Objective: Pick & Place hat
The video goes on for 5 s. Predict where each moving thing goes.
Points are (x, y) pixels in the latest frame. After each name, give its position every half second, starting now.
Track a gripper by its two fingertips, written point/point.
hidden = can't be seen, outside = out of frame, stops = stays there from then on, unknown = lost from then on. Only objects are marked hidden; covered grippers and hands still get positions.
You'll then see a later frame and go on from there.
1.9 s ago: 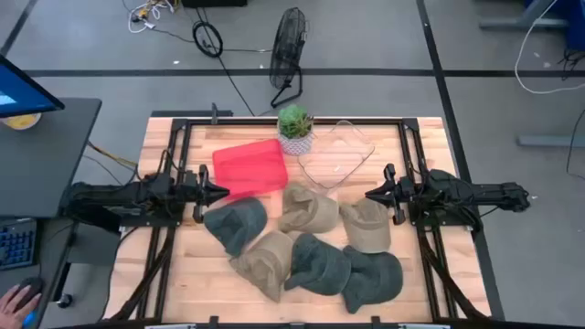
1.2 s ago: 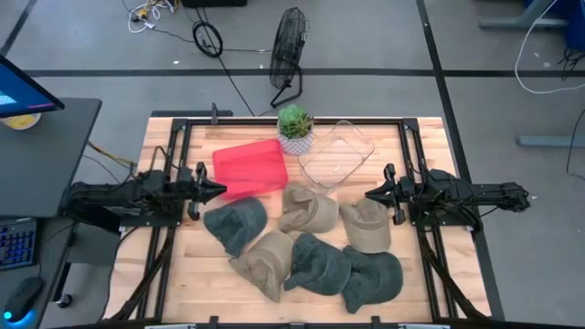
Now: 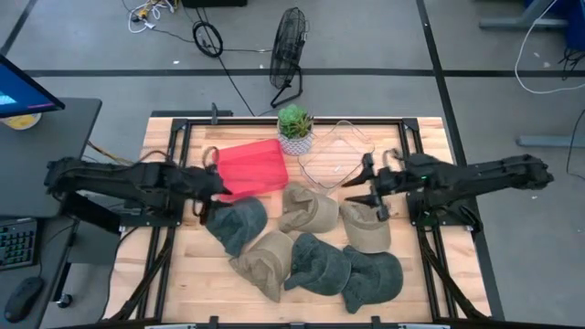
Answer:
dark green cap: (236, 225) (236, 225) (239, 229) (248, 214) (252, 177) (249, 162) (255, 165) (260, 169) (259, 169) (261, 180) (259, 182)
red plastic tray: (250, 170) (250, 170) (250, 170) (250, 170) (250, 170) (250, 170) (251, 171) (253, 173) (253, 175) (251, 182) (250, 182)
robot's left gripper: (233, 196)/(233, 206) (239, 207)/(239, 217) (238, 218)/(238, 221) (242, 209)/(242, 210) (251, 159)/(251, 159) (246, 151)/(246, 151) (259, 159)/(259, 159) (259, 161)/(258, 167) (260, 163)/(259, 165) (263, 177)/(263, 177) (257, 177)/(257, 179)
robot's right gripper: (343, 200)/(340, 188) (325, 211)/(321, 199) (324, 212)/(321, 200) (325, 212)/(322, 201) (324, 212)/(321, 201) (320, 216)/(317, 204) stops

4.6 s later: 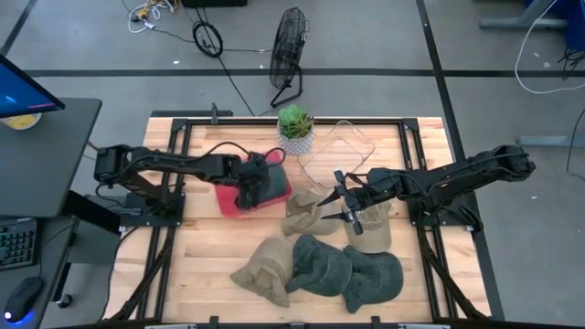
dark green cap: (319, 266) (319, 266) (319, 266) (319, 266) (313, 260) (307, 254) (301, 249) (298, 248) (295, 249) (292, 243) (274, 212)
robot's left gripper: (262, 183)/(262, 183) (256, 171)/(256, 174) (259, 165)/(259, 175) (259, 180)/(260, 191) (260, 189)/(261, 200) (265, 208)/(265, 220) (289, 223)/(287, 235) (300, 231)/(297, 243) (297, 234)/(295, 241) (292, 232)/(292, 233) (264, 194)/(264, 195)
robot's right gripper: (321, 218)/(317, 206) (321, 218)/(317, 206) (319, 224)/(315, 212) (323, 273)/(316, 263) (323, 275)/(318, 267) (316, 269)/(316, 269) (308, 257)/(308, 257) (307, 257)/(307, 257) (301, 253)/(300, 253) (301, 254)/(296, 248) (306, 251)/(301, 243)

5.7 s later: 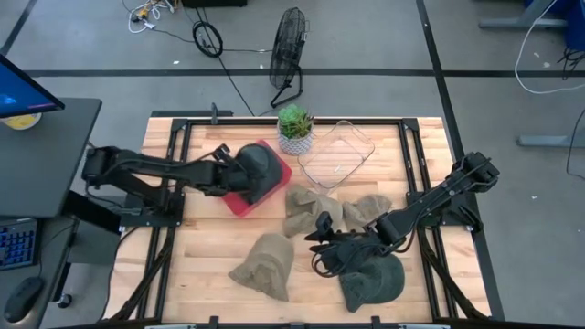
dark green cap: (253, 172) (253, 182) (253, 187) stops
dark green cap: (371, 278) (371, 278) (371, 278) (371, 278) (371, 278) (370, 278) (369, 278) (364, 281) (323, 252) (307, 236) (301, 227)
red plastic tray: (250, 179) (252, 187) stops
robot's left gripper: (247, 163)/(248, 163) (246, 175)/(246, 175) (240, 172)/(246, 179) (244, 175)/(249, 183) (259, 207)/(260, 215) (265, 227)/(266, 235) (270, 230)/(271, 238) (268, 237)/(269, 245) (278, 235)/(279, 243) (289, 218)/(290, 227) (294, 215)/(296, 230)
robot's right gripper: (310, 249)/(305, 239) (312, 245)/(308, 235) (312, 244)/(307, 234) (315, 242)/(311, 230) (345, 274)/(347, 262) (368, 272)/(376, 264) (372, 267)/(379, 260) (369, 265)/(369, 265) (315, 241)/(315, 241) (299, 226)/(299, 226) (298, 222)/(298, 221)

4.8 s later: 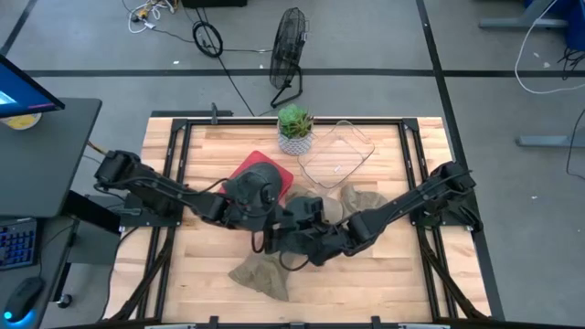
dark green cap: (302, 228) (301, 226) (296, 235) (292, 235) (270, 222) (253, 201) (248, 196) stops
robot's left gripper: (293, 216)/(294, 229) (296, 217)/(297, 231) (288, 210)/(291, 222) (286, 219)/(286, 219) (265, 211)/(265, 212) (240, 186)/(240, 187) (235, 180)/(236, 184) (235, 188)/(237, 197) (233, 182)/(235, 191) (253, 204)/(254, 213) (262, 209)/(262, 218)
robot's right gripper: (298, 222)/(298, 222) (296, 217)/(296, 216) (294, 220)/(294, 220) (289, 222)/(288, 217) (299, 231)/(299, 222) (306, 235)/(308, 225) (306, 234)/(308, 224) (305, 232)/(307, 222) (301, 227)/(303, 217) (306, 219)/(307, 209) (312, 205)/(319, 198)

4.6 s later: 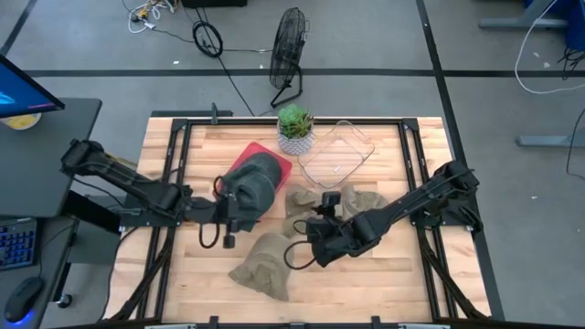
beige cap: (311, 211) (311, 211) (311, 211) (311, 211) (311, 213) (310, 216) (311, 214) (321, 190) (331, 167) stops
robot's right gripper: (311, 217)/(312, 207) (309, 204)/(316, 198) (311, 208)/(318, 203) (313, 207)/(321, 202) (315, 206)/(323, 202) (318, 208)/(318, 207) (313, 201)/(313, 200) (346, 145)/(346, 145) (328, 153)/(328, 153) (326, 152)/(327, 149) (328, 158)/(332, 148)

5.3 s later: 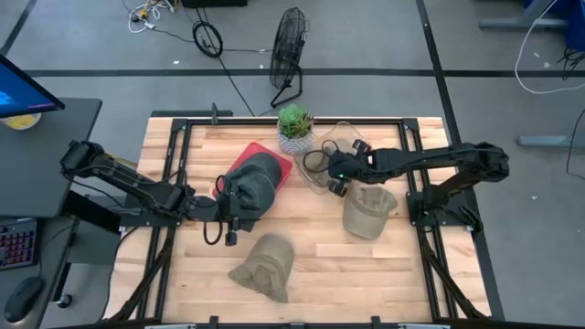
beige cap: (367, 211) (367, 211) (367, 211) (367, 211) (367, 211) (366, 213) (361, 215) (337, 195) (333, 154) (333, 153) (336, 156)
robot's right gripper: (336, 167)/(339, 163) (330, 171)/(330, 171) (328, 167)/(329, 167) (337, 183)/(338, 181) (360, 214)/(365, 201) (361, 220)/(366, 209) (359, 219)/(359, 218) (340, 210)/(340, 210) (333, 150)/(333, 149) (334, 159)/(335, 159) (329, 158)/(333, 154)

